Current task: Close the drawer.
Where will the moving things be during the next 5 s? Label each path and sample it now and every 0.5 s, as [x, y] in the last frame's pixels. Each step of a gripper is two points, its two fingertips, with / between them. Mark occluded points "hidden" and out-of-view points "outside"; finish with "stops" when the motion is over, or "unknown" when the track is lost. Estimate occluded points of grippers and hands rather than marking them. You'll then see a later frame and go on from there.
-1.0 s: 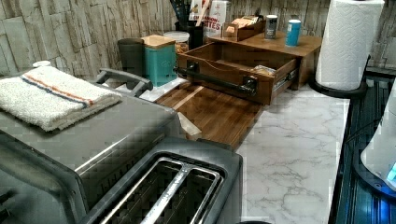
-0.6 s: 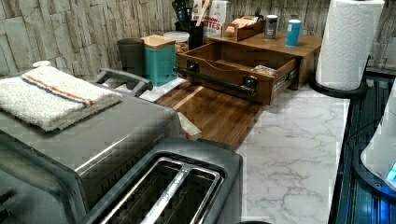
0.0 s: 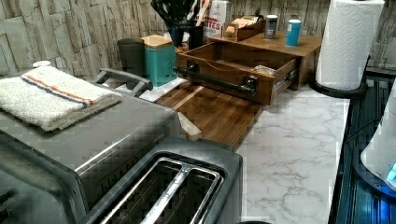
wooden drawer with black handle: [238, 71] [238, 71] [238, 71] [238, 71] [238, 71] [242, 68] [250, 64] [260, 58] stops
black robot gripper: [176, 47]/[179, 46] [187, 69]/[191, 68] [193, 84]/[197, 83] [194, 90]/[198, 89] [196, 94]/[199, 93] [208, 90]/[212, 90] [220, 82]/[223, 81] [236, 70]/[239, 70] [239, 68]/[242, 67] stops

